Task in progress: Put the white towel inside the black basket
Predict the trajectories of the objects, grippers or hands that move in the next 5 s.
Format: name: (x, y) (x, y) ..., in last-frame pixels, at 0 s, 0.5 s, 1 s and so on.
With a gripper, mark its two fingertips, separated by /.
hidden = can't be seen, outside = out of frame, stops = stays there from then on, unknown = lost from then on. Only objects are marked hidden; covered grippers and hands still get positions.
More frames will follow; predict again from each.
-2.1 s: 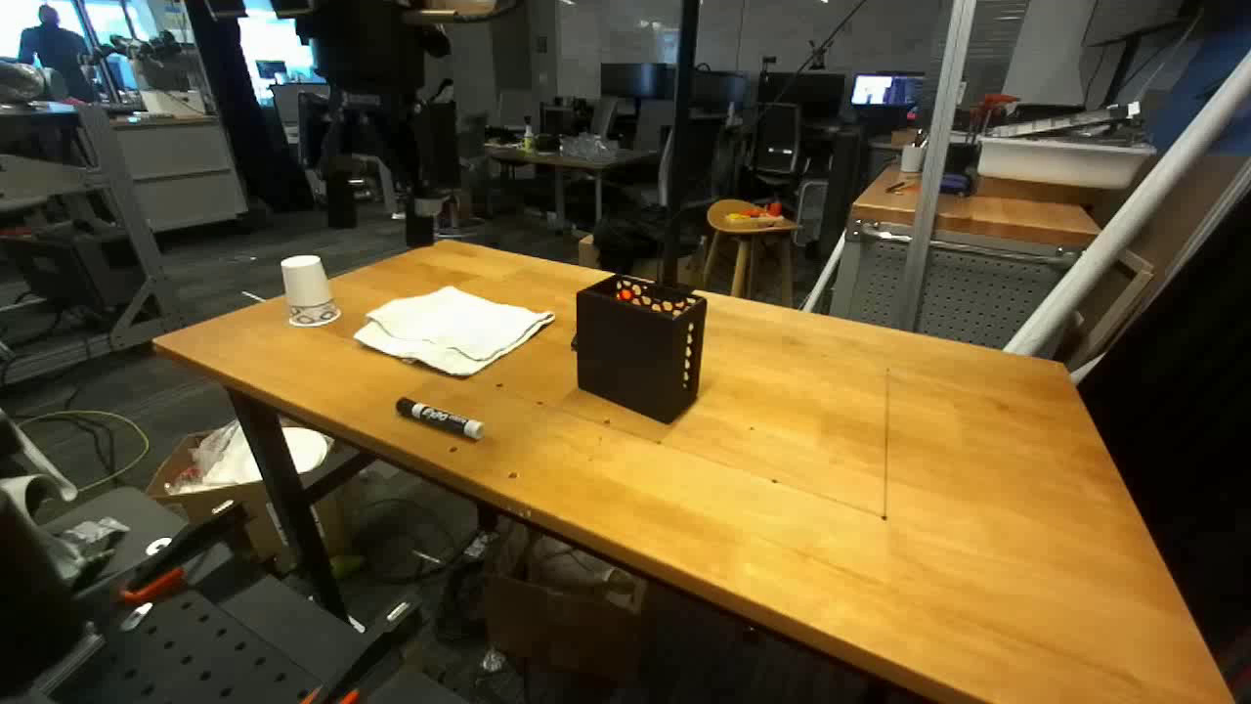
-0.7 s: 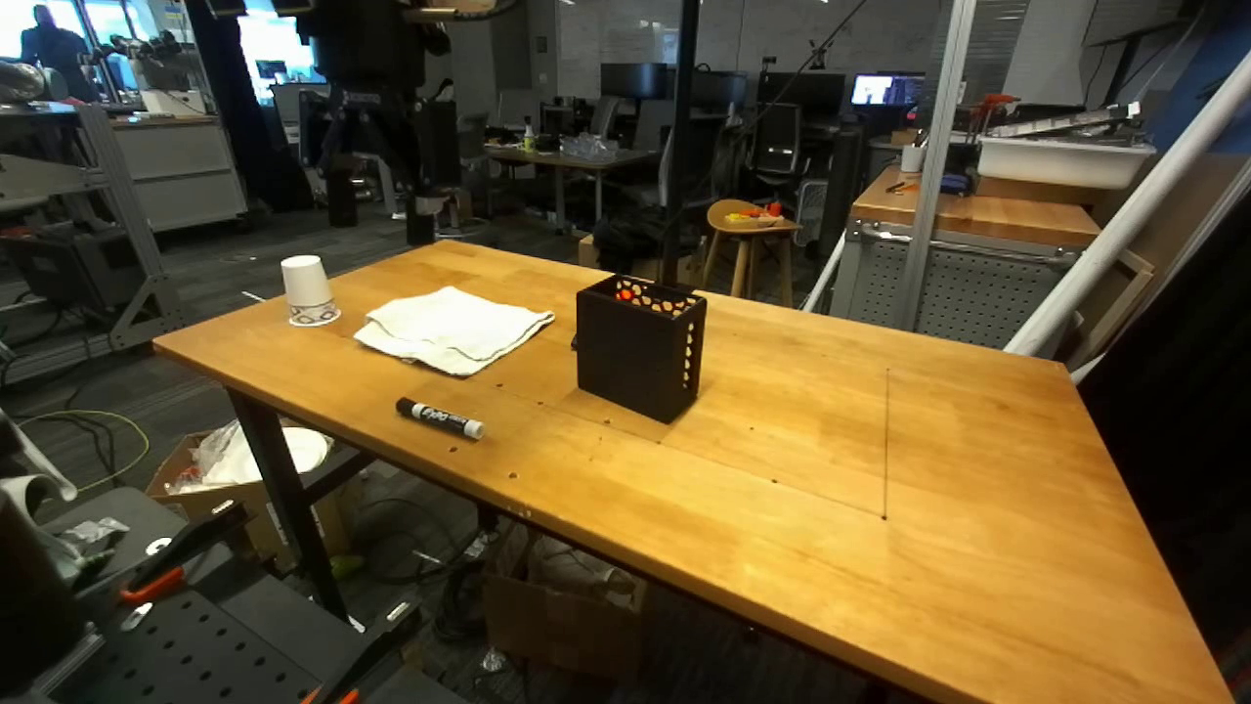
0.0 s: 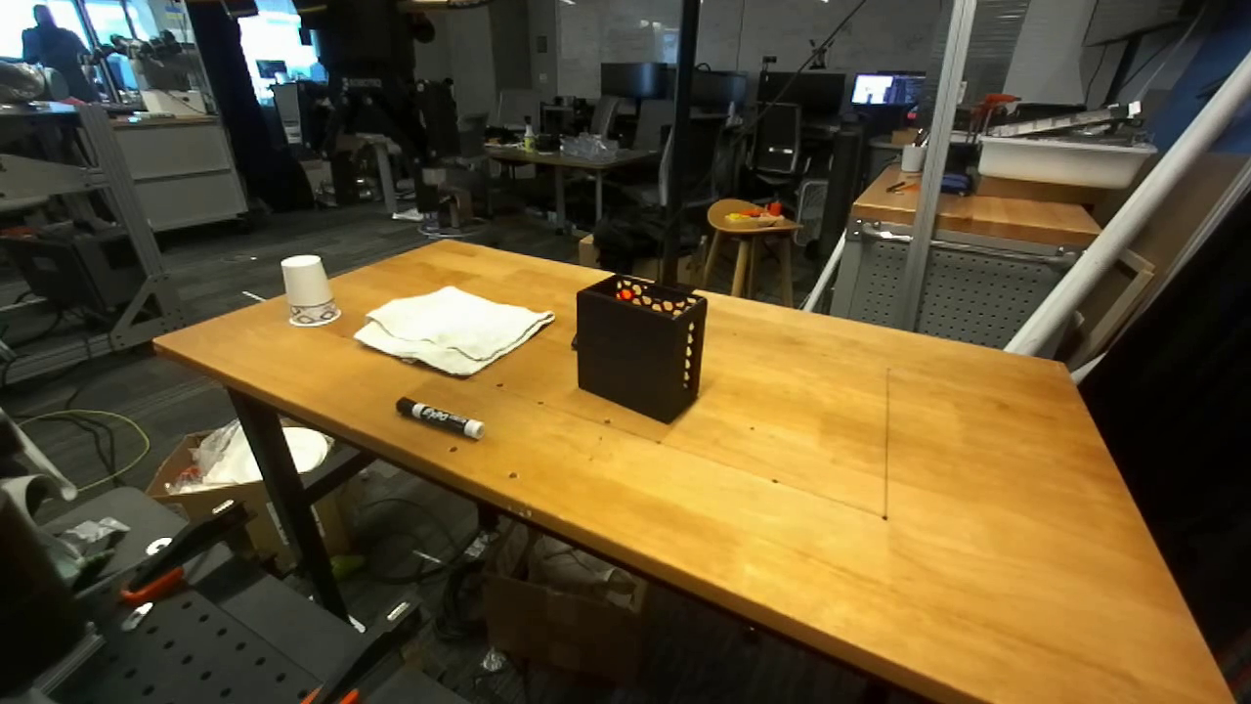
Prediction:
white towel: (451, 329) (451, 329) (451, 329) (451, 329) (451, 329) (451, 329) (443, 331) (435, 334) (461, 306) (491, 276) (541, 240)
gripper: (428, 210)/(354, 204) (461, 162)/(389, 162) (466, 161)/(400, 165) (498, 207)/(439, 215) (518, 274)/(462, 281) (516, 315)/(461, 317) (509, 334)/(456, 330) (478, 330)/(456, 327) (453, 305)/(446, 304) (474, 258)/(468, 257) (555, 194)/(549, 192)

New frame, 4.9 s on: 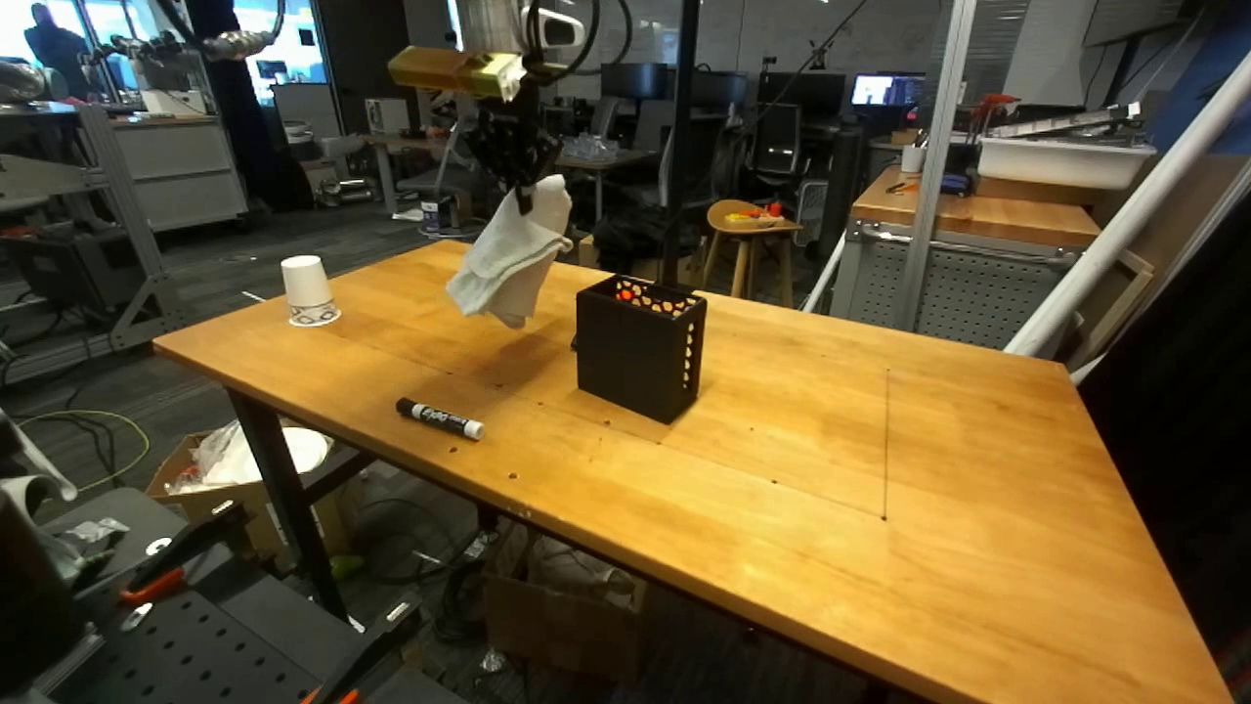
white towel: (512, 254) (611, 217) (651, 244) (638, 288) (647, 301) (640, 310) (625, 313) (625, 318) (626, 320) (623, 324) (609, 323)
black basket: (641, 348) (641, 348) (641, 348) (641, 348) (639, 353) (629, 362) (615, 367) (614, 374) (613, 378) (609, 386) (601, 388)
gripper: (528, 213)/(522, 212) (636, 172)/(629, 171) (669, 204)/(663, 204) (651, 266)/(644, 266) (676, 277)/(669, 277) (658, 287)/(651, 286) (641, 279)/(634, 279) (646, 294)/(639, 294) (650, 288)/(643, 288) (641, 300)/(634, 301) (614, 306)/(607, 307)

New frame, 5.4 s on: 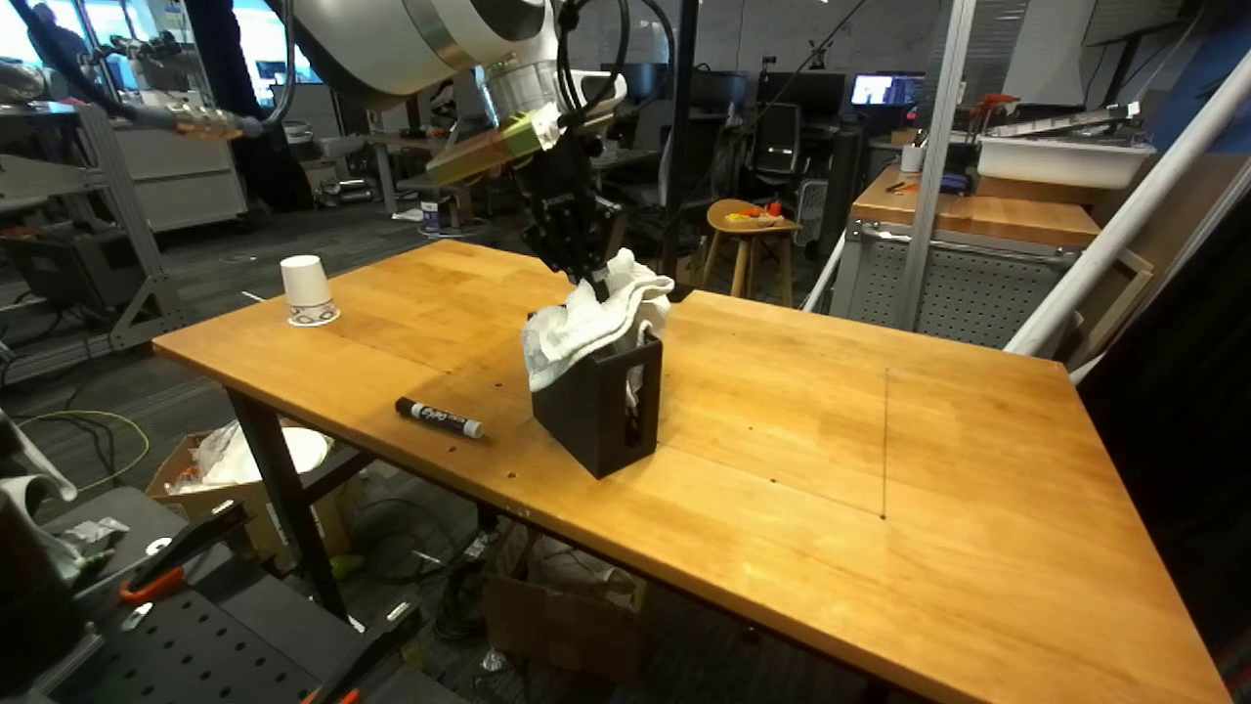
white towel: (598, 323) (582, 330) (558, 331) (549, 310) (575, 301) (569, 293) (569, 285) (580, 281) (590, 276) stops
black basket: (594, 389) (583, 400) (562, 397) (541, 371) (569, 356) (566, 350) (568, 344) (574, 338) (581, 332) stops
gripper: (603, 304)/(596, 305) (576, 343)/(569, 344) (554, 350)/(547, 349) (553, 326)/(548, 323) (575, 318)/(570, 316) (570, 307)/(565, 307) (571, 301)/(560, 302) (575, 299)/(555, 301) (590, 261)/(544, 268) (583, 202)/(540, 212) (583, 202)/(567, 205)

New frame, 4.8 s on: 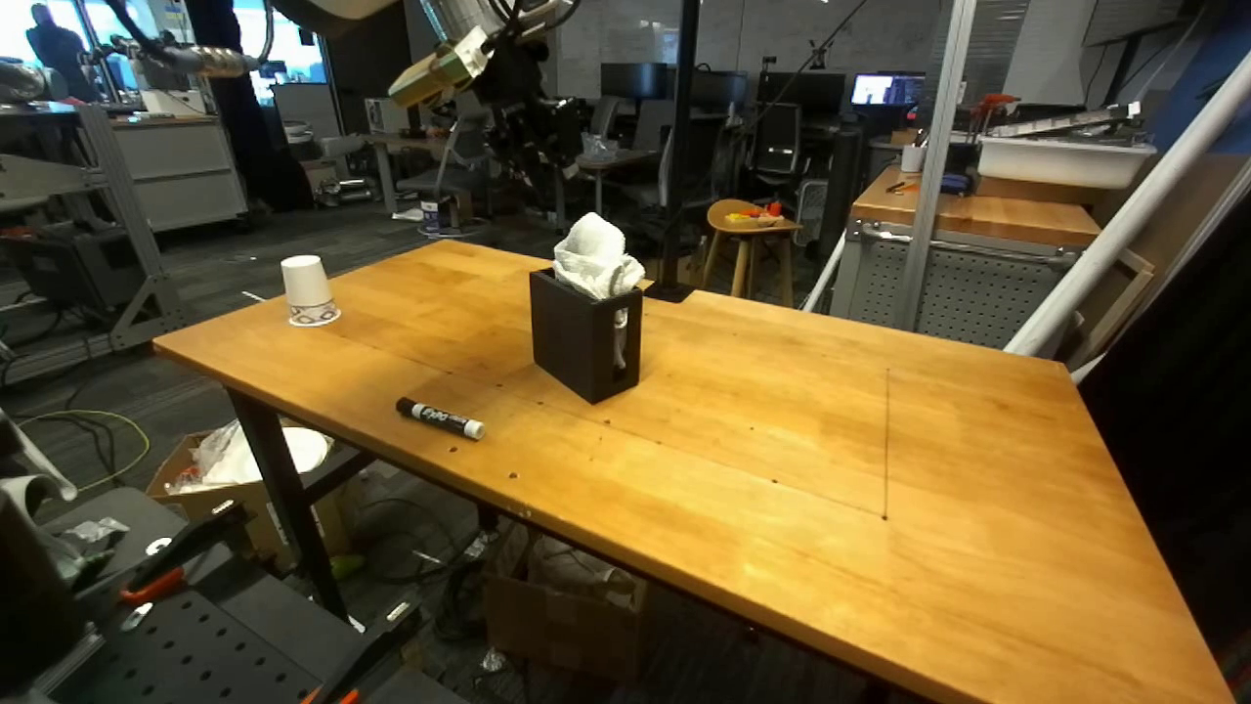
white towel: (598, 270) (598, 272) (599, 283) (600, 306) (596, 317) (593, 316) (579, 306) (569, 299) stops
black basket: (586, 332) (586, 332) (588, 331) (592, 326) (588, 325) (587, 322) (573, 317) (563, 315) stops
gripper: (579, 196)/(552, 201) (586, 232)/(586, 232) (600, 274)/(599, 274) (597, 325)/(597, 325) (592, 348)/(592, 348) (596, 344)/(596, 344) (589, 338)/(588, 338) (584, 321)/(584, 321) (595, 278)/(595, 278) (592, 257)/(592, 257) (574, 261)/(574, 261)

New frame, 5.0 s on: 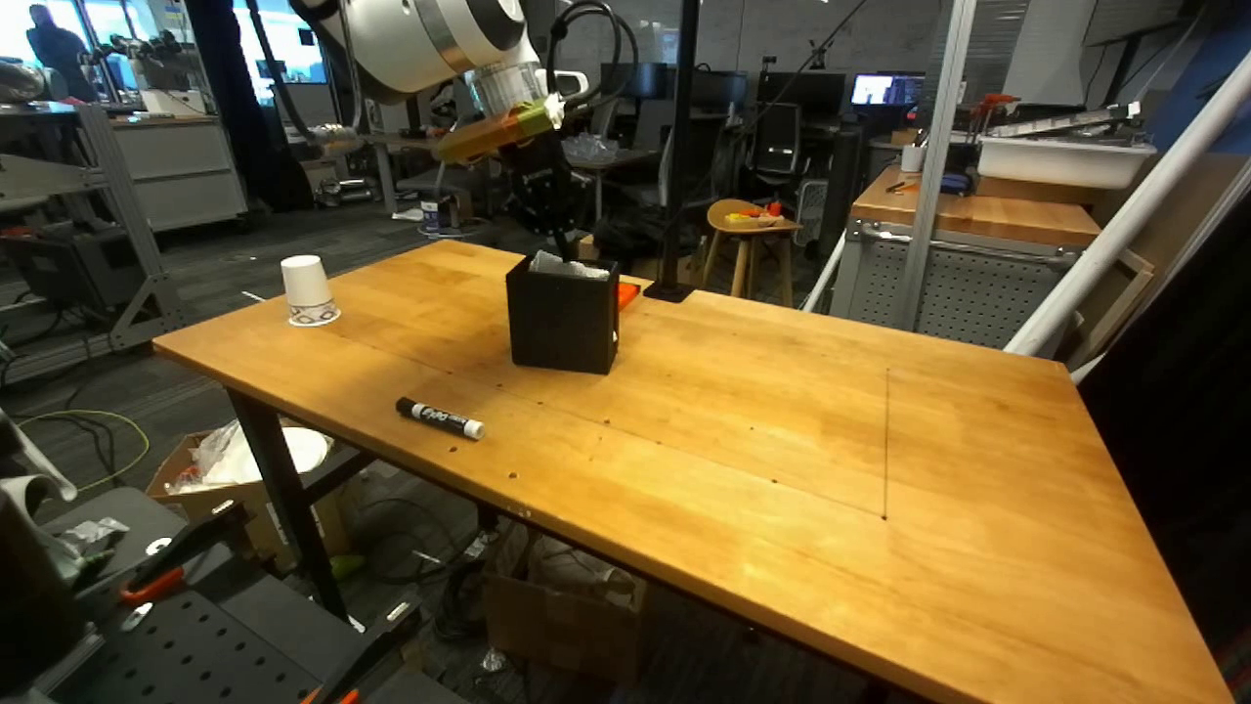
gripper: (574, 261)/(574, 261) (562, 261)/(561, 261) (557, 260)/(556, 260) (557, 262)/(556, 262) (564, 278)/(563, 279) (576, 311)/(576, 311) (583, 316)/(583, 316) (590, 311)/(590, 311) (615, 281)/(614, 281) (626, 253)/(626, 253) (616, 248)/(614, 248)

